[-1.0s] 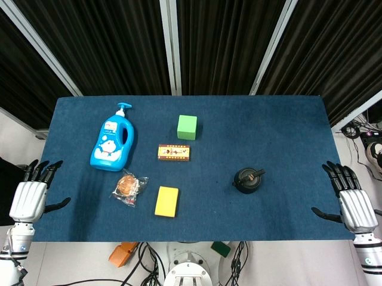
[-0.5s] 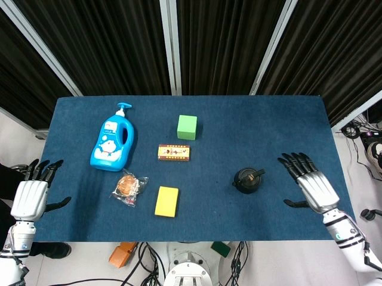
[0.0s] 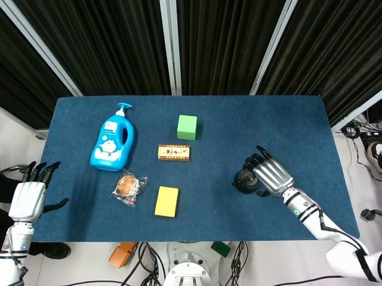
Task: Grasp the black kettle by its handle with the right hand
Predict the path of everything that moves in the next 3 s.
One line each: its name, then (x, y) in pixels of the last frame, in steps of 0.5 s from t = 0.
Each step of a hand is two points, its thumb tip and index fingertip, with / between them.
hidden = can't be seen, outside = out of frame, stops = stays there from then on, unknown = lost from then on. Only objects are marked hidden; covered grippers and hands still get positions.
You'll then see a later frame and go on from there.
right robot hand: (257, 192)/(244, 167) (255, 193)/(246, 175) (256, 196)/(248, 180) (255, 199)/(250, 182) (246, 196)/(247, 180) (237, 191)/(248, 177) (238, 189)/(249, 176)

